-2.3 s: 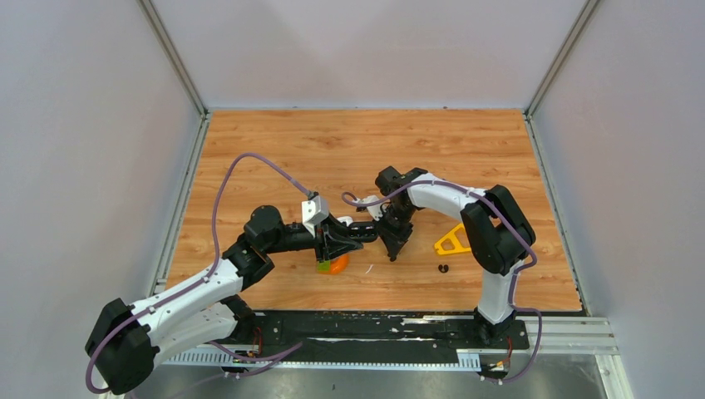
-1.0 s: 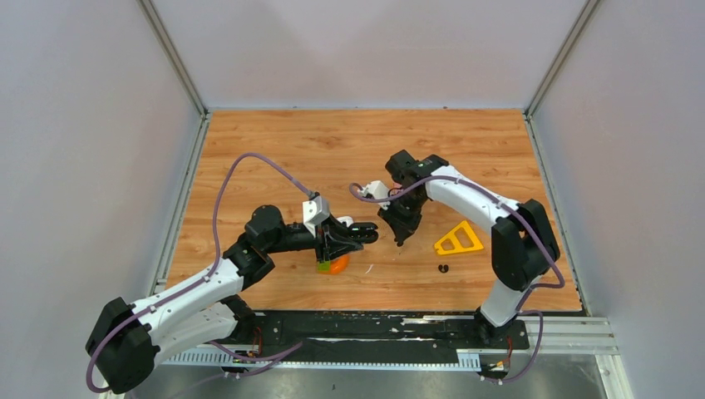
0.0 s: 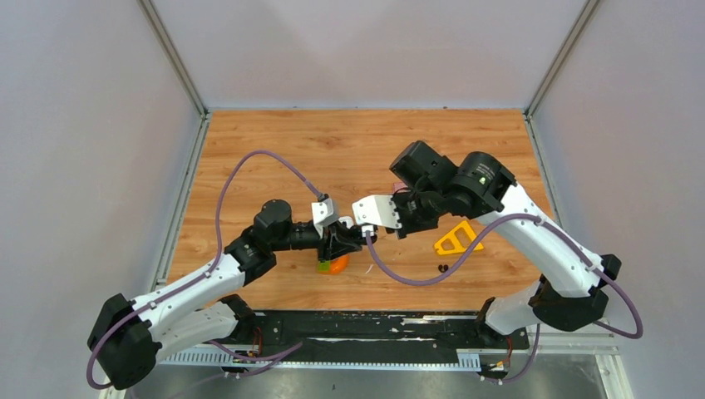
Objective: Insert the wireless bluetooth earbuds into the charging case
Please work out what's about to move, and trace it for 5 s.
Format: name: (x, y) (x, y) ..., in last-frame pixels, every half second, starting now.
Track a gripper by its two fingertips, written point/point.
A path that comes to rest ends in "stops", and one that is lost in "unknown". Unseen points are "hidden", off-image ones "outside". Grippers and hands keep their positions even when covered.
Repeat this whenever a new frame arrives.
black earbud: hidden hidden hidden (408, 250) (401, 253) (397, 256) stops
robot's right gripper: (406, 223)/(405, 221) (376, 243)/(375, 242) (398, 235)/(398, 234) (416, 241)/(416, 240) (400, 252)/(400, 251) (396, 253)/(397, 250) (392, 206)/(394, 197) (383, 238)/(382, 216) (374, 248)/(371, 228) (370, 241)/(369, 236) (369, 237)/(369, 233)

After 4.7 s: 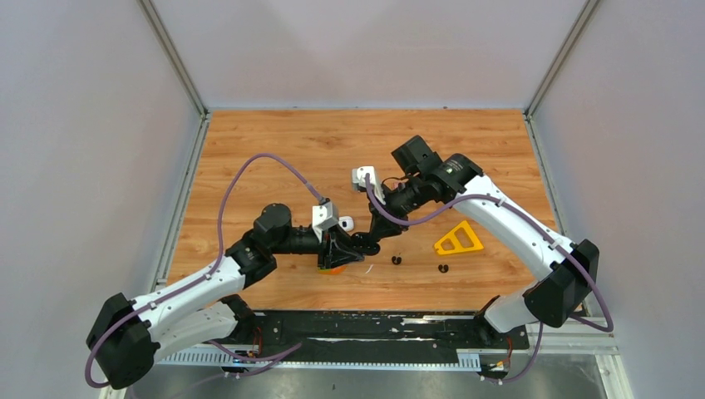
black charging case: (367, 244) (368, 238) (370, 234) (370, 233) (369, 233) (369, 234) (368, 236) (359, 233) (354, 223) (348, 211) (348, 211)
robot's left gripper: (363, 247)/(364, 256) (360, 237)/(363, 251) (362, 236)/(364, 246) (363, 236)/(365, 247) (364, 237)/(365, 245) (365, 239)/(366, 245) (364, 241)/(365, 247) (355, 237)/(356, 245) (351, 225)/(353, 232) (346, 216)/(348, 223) (346, 216)/(348, 223)
robot's right gripper: (370, 239)/(369, 236) (371, 234)/(371, 231) (374, 229)/(374, 225) (374, 228)/(374, 224) (373, 228)/(373, 225) (372, 231)/(372, 221) (373, 225)/(372, 210) (407, 224)/(408, 212) (408, 257)/(408, 248) (401, 263)/(400, 255) (398, 269)/(397, 261)

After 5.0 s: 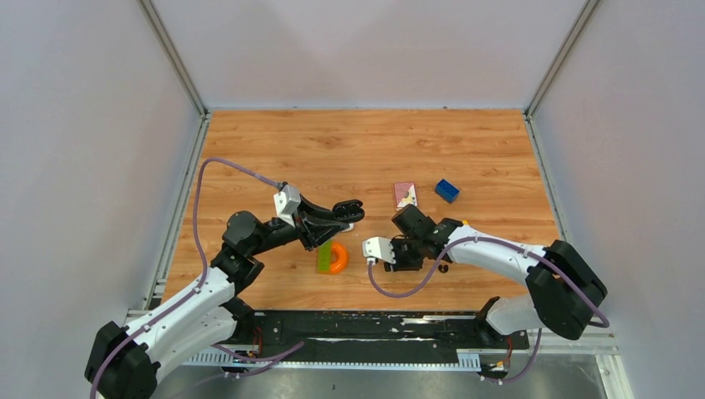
robot's right gripper: (398, 268)/(397, 261) (396, 268)/(394, 260) (396, 264)/(395, 257) (398, 259)/(397, 253) (395, 257)/(395, 252) (392, 253)/(392, 247) (399, 248)/(400, 242) (397, 242)/(398, 237) (400, 238)/(402, 233) (398, 242)/(401, 237) (398, 245)/(400, 242)

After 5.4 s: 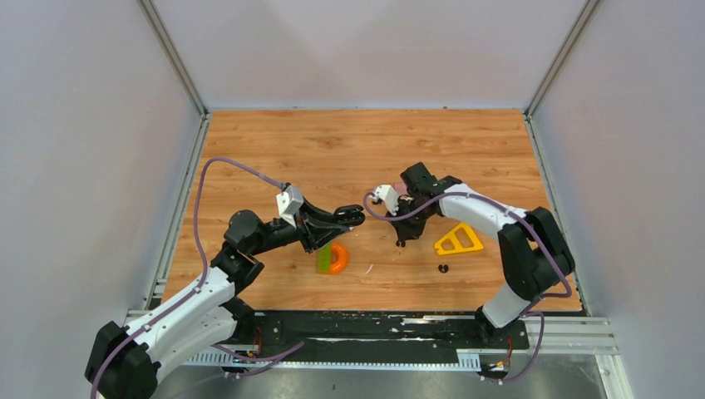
black earbud: (401, 242) (405, 216) (386, 202) (361, 211) hidden hidden hidden hidden hidden hidden hidden
robot's right gripper: (400, 240)/(400, 239) (410, 210)/(410, 209) (387, 199)/(386, 198) (359, 206)/(359, 205) (350, 210)/(350, 209) (346, 215)/(346, 214) (345, 222)/(345, 216) (372, 206)/(373, 197) (433, 251)/(434, 247) (447, 280)/(447, 274) (446, 282)/(445, 269)

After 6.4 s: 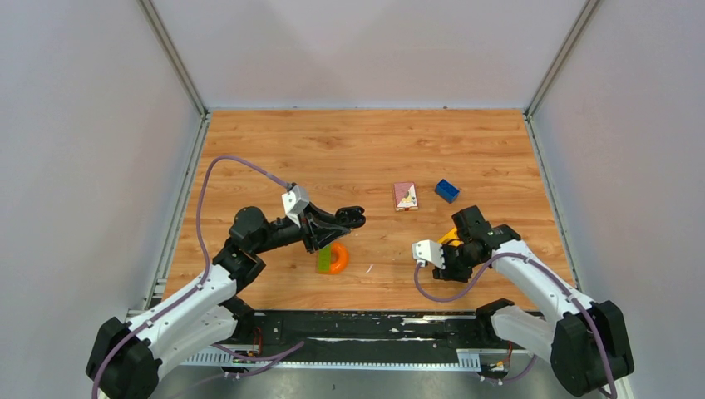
robot's right gripper: (444, 280)/(443, 268) (442, 279)/(440, 269) (440, 268)/(439, 262) (440, 264)/(440, 260) (441, 262)/(441, 259) (435, 237)/(435, 236) (418, 241)/(418, 240) (413, 241)/(414, 241) (406, 235)/(415, 231) (422, 233)/(422, 228) (421, 240)/(420, 234)

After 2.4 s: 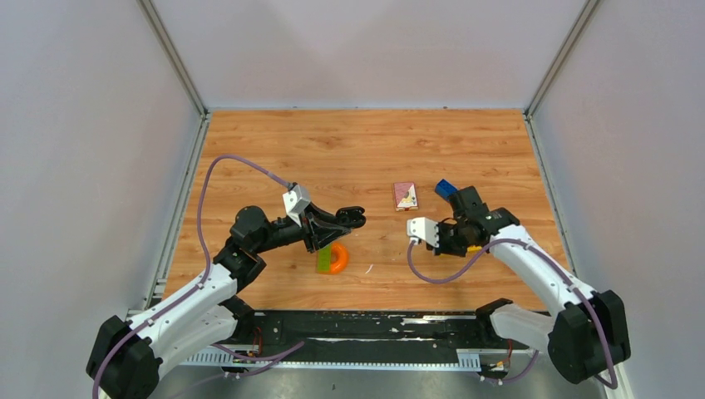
robot's right gripper: (439, 250)/(439, 249) (424, 239)/(424, 238) (416, 244)/(417, 244) (404, 240)/(412, 237) (420, 229)/(421, 222) (421, 238)/(420, 231) (417, 241)/(415, 234) (402, 248)/(400, 239) (397, 252)/(395, 243) (392, 251)/(389, 243) (385, 247)/(382, 240)

